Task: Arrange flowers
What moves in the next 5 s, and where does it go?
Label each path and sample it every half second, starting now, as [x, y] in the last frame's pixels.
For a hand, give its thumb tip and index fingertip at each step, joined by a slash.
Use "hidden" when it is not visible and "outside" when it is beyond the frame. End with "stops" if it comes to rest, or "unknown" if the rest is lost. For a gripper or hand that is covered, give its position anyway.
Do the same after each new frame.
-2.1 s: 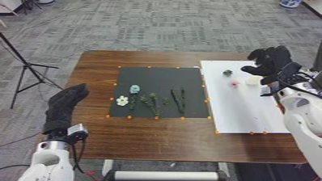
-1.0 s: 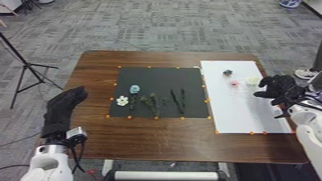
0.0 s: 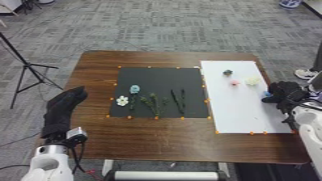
small blue flower head: [268, 95] [250, 79] [225, 68] [175, 77] [154, 82] [141, 86] [145, 89] [146, 93] [147, 96] stops
left hand: [87, 95]/[84, 87] [85, 94]/[82, 87] [84, 93]/[80, 86] [84, 91]/[81, 84] [89, 90]/[85, 83] [94, 88]/[91, 81] stops
right hand: [262, 100]/[269, 92] [246, 84]/[251, 76] [223, 73]/[227, 66] [174, 83]/[175, 75] [154, 87]/[154, 79] [141, 90]/[141, 82] [146, 93]/[144, 85] [149, 97]/[146, 88] [150, 99]/[147, 89] [150, 96]/[148, 87] [151, 85]/[152, 78]

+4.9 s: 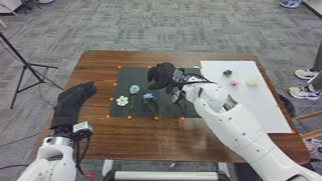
left hand: [97, 89]/[94, 82] [94, 90]/[91, 83] [92, 91]/[89, 83] [90, 92]/[87, 84] [90, 92]/[87, 84] [91, 92]/[88, 84] stops
right hand: [148, 87]/[149, 80] [160, 76]/[164, 70] [163, 86]/[167, 82] [161, 100]/[163, 106] [154, 113]/[154, 119] [155, 111]/[155, 116] [155, 109]/[155, 114] [154, 107]/[155, 112] [155, 107]/[156, 112] [153, 103]/[155, 107] [167, 93]/[170, 91]

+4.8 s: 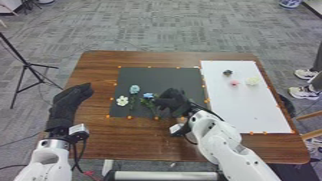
pink flower head: [234, 83] [234, 83] [234, 83] [234, 83] [234, 83] [234, 83] hidden hidden [162, 87] hidden hidden
right hand: [153, 101]/[156, 104] [186, 81]/[190, 70] [209, 73]/[215, 62] [224, 74]/[231, 63] [227, 84]/[233, 75] [226, 83]/[230, 76] [220, 73]/[224, 67] [189, 78]/[191, 72] [156, 85]/[158, 81] [157, 92]/[156, 86] [158, 96]/[156, 89]

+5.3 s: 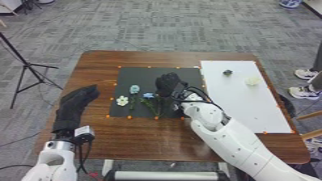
large cream flower head: [253, 81] [253, 81] [253, 81] [253, 81] hidden hidden [253, 81] [252, 81] [251, 80] [239, 73] [208, 62]
right hand: [159, 95]/[157, 89] [155, 93]/[156, 87] [152, 89]/[156, 82] [159, 71]/[163, 61] [196, 56]/[199, 37] [224, 70]/[230, 56] [237, 76]/[244, 63] [248, 84]/[254, 72] [249, 85]/[254, 76] [238, 76]/[242, 69] [209, 65]/[210, 56]

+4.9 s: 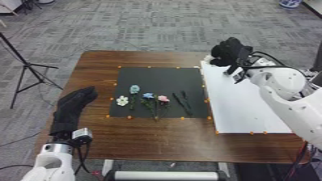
large cream flower head: [210, 60] [200, 71] [189, 81] [181, 90] stops
left hand: [97, 95]/[94, 87] [97, 94]/[94, 86] [97, 93]/[94, 86] [97, 93]/[94, 85] [98, 93]/[95, 85] [98, 94]/[95, 86] [99, 95]/[96, 87] [100, 95]/[97, 88] stops
right hand: [211, 62]/[212, 54] [201, 74]/[199, 65] [191, 85]/[186, 76] [182, 93]/[175, 84] [179, 90]/[175, 80] [189, 86]/[187, 75] [202, 81]/[203, 70] [216, 77]/[219, 65] [225, 77]/[226, 68] [229, 76]/[228, 68] [219, 70]/[219, 63]

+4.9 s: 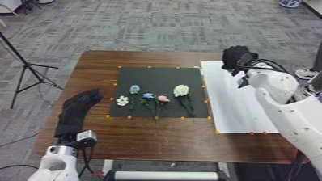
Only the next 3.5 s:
left hand: [102, 97]/[99, 89] [101, 96]/[98, 88] [102, 96]/[99, 88] [102, 96]/[99, 88] [102, 96]/[99, 88] [101, 95]/[98, 87] [95, 92]/[93, 84] [95, 92]/[94, 84]
right hand: [223, 67]/[224, 61] [201, 82]/[200, 74] [196, 92]/[195, 85] [192, 97]/[192, 89] [191, 94]/[194, 85] [199, 83]/[202, 74] [235, 52]/[234, 45] [238, 66]/[249, 52]

